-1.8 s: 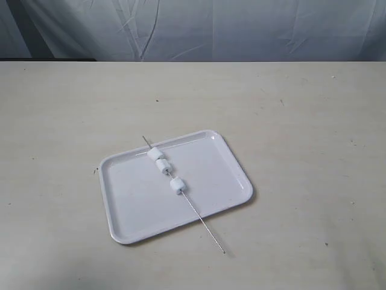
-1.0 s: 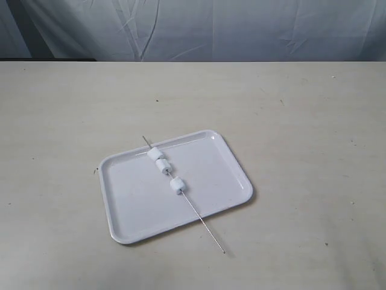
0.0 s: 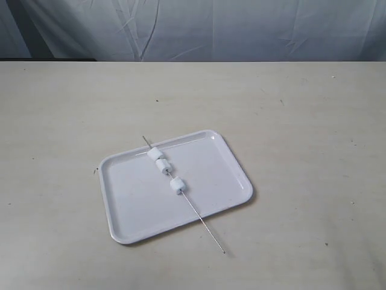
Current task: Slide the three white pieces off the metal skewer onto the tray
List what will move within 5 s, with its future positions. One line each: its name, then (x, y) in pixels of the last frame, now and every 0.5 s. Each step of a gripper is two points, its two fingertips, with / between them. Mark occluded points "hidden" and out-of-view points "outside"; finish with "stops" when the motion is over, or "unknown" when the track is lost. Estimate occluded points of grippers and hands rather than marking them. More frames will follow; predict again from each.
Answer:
robot's left gripper: outside outside outside outside (54, 82)/(73, 88) (102, 156)/(118, 155) (106, 170)/(125, 168) (101, 166)/(120, 166) stops
robot's right gripper: outside outside outside outside (372, 102)/outside (263, 153)/(284, 151) (210, 221)/(230, 202) (202, 226)/(221, 206) (197, 238)/(217, 217) (200, 244)/(221, 224) (200, 258)/(221, 236)

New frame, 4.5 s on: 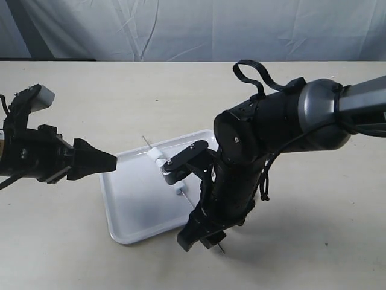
metal skewer: (183, 195) (180, 196) (176, 198) (172, 199) (178, 186) (185, 173) (186, 169) (181, 174) (181, 168) (182, 163) (181, 163)
white piece 1: (155, 155) (149, 158) (143, 161) (138, 164) (145, 141) (153, 119) (153, 110) (148, 113) (151, 106) (154, 100) (153, 100)
white piece 2: (164, 166) (159, 169) (154, 171) (148, 174) (156, 154) (164, 135) (164, 127) (159, 131) (161, 124) (163, 119) (162, 119)
white piece 3: (177, 185) (173, 187) (169, 190) (165, 193) (172, 178) (179, 163) (179, 157) (174, 161) (175, 155) (176, 150) (175, 150)
robot's left gripper: (101, 166)/(120, 166) (103, 167)/(122, 167) (104, 167)/(123, 167) (105, 164)/(124, 163) (99, 155)/(119, 151) (110, 136)/(122, 120) (151, 121)/(161, 104) (154, 119)/(164, 101) (156, 116)/(164, 99) (148, 112)/(154, 94) (145, 110)/(152, 92)
robot's right gripper: (200, 244)/(221, 224) (200, 258)/(221, 236) (211, 246)/(212, 245) (205, 249)/(205, 248) (196, 236)/(197, 235) (216, 246)/(217, 245) (215, 240)/(216, 239) (209, 250)/(210, 249) (205, 244)/(206, 244) (203, 240)/(204, 239) (201, 241)/(202, 240)

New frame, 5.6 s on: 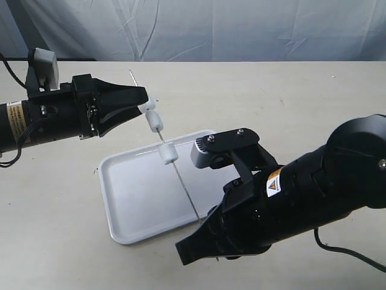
metal skewer: (174, 165) (174, 161) (173, 155) (178, 164) (178, 164) (181, 181) (185, 200) (185, 196) (185, 194) (185, 194) (182, 176)
white piece 1: (145, 103) (147, 97) (147, 89) (150, 96) (154, 93) (158, 63) (155, 72) (147, 147) (148, 179) (158, 178) (168, 173)
white piece 2: (154, 121) (156, 117) (156, 110) (161, 120) (164, 120) (169, 139) (174, 160) (174, 156) (175, 154) (175, 154) (173, 135)
white piece 3: (168, 153) (169, 150) (169, 144) (174, 156) (175, 156) (179, 177) (184, 198) (184, 194) (184, 192) (184, 192) (180, 174)
robot's left gripper: (146, 108)/(152, 92) (148, 100)/(150, 96) (147, 90)/(148, 89) (148, 91)/(148, 90) (152, 82)/(153, 81) (170, 70)/(171, 69) (155, 41)/(156, 40) (148, 145)/(149, 145) (152, 189)/(155, 188) (150, 183)/(169, 179) (147, 131)/(155, 117)
robot's right gripper: (197, 243)/(198, 243) (197, 243)/(198, 243) (197, 243)/(198, 243) (196, 261)/(197, 260) (195, 266)/(196, 266) (195, 284)/(196, 284) outside outside outside outside outside

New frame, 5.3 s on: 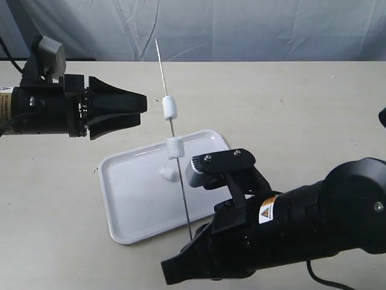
metal skewer: (176, 149) (174, 144) (170, 148) (171, 147) (171, 146) (172, 146) (171, 145) (171, 145) (168, 166) (165, 167) (163, 159)
white piece 2: (169, 108) (169, 102) (165, 107) (166, 106) (167, 104) (168, 103) (168, 102) (168, 101) (164, 123) (160, 125) (157, 120)
white piece 3: (175, 147) (172, 142) (169, 146) (170, 145) (171, 144) (171, 143) (171, 144) (170, 144) (169, 165) (165, 167) (163, 161)
robot's left gripper: (145, 120)/(152, 105) (176, 112)/(183, 98) (175, 115)/(182, 102) (165, 115)/(172, 104) (167, 112)/(170, 107) (168, 105)/(168, 104) (168, 102)/(168, 101) (167, 95)/(167, 95) (162, 74)/(163, 74) (162, 104)/(162, 103) (148, 113)/(155, 103)
robot's right gripper: (181, 263)/(182, 263) (172, 256)/(173, 255) (172, 259)/(173, 259) (172, 258)/(173, 258) (172, 257)/(173, 257) (172, 257)/(173, 257) (172, 257)/(173, 257) (168, 263)/(169, 262) (170, 289)/(171, 289) (170, 278)/(171, 278) (171, 274)/(172, 273)

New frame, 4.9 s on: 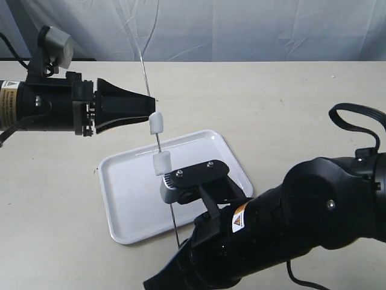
metal skewer: (162, 162) (164, 154) (160, 150) (154, 144) (152, 144) (149, 143) (148, 143) (147, 145) (143, 160) (145, 188) (151, 147)
white piece 2: (156, 123) (159, 115) (156, 111) (151, 105) (149, 105) (146, 105) (145, 105) (145, 106) (145, 119) (144, 148) (153, 109)
white piece 3: (162, 163) (164, 157) (160, 152) (154, 146) (152, 146) (149, 147) (148, 147) (147, 149) (143, 166) (145, 194) (151, 153)
robot's left gripper: (156, 116)/(163, 109) (143, 118)/(150, 109) (153, 105)/(159, 95) (154, 103)/(160, 94) (154, 101)/(159, 94) (155, 102)/(158, 97) (155, 102)/(158, 98) (155, 100)/(158, 97) (156, 105)/(158, 102) (154, 95)/(158, 91) (167, 119)/(173, 115)
robot's right gripper: (171, 277)/(172, 277) (171, 268)/(172, 267) (170, 268)/(171, 267) (155, 260)/(156, 259) (152, 264)/(153, 264) (148, 265)/(149, 264) (148, 265)/(149, 264) (148, 265)/(149, 265) (128, 288)/(129, 287) outside (144, 275)/(145, 275)

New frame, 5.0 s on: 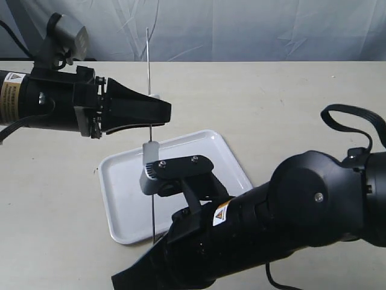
metal skewer: (151, 147) (148, 146) (149, 148) (149, 150) (149, 152) (147, 131) (144, 111) (120, 127) (120, 138) (135, 146) (148, 152)
white piece 2: (153, 109) (150, 109) (150, 111) (151, 113) (152, 115) (146, 93) (141, 71) (117, 85) (116, 94) (131, 99) (144, 103)
white piece 3: (151, 153) (148, 155) (149, 158) (149, 161) (149, 163) (147, 140) (145, 117) (120, 130) (119, 138) (134, 143) (147, 147)
robot's left gripper: (167, 119)/(173, 115) (176, 111)/(178, 109) (176, 111)/(178, 109) (178, 109)/(179, 108) (178, 110)/(180, 109) (173, 50)/(174, 48) (168, 66)/(169, 64) (134, 86)/(135, 85) (151, 96)/(152, 95) (157, 92)/(158, 91) (170, 102)/(172, 100)
robot's right gripper: (144, 275)/(145, 275) (141, 278)/(142, 277) (141, 278)/(143, 277) (145, 282)/(146, 281) (139, 286)/(140, 285) outside outside (159, 270)/(177, 262) (129, 230)/(165, 219) (118, 214)/(154, 204) (137, 212)/(137, 212)

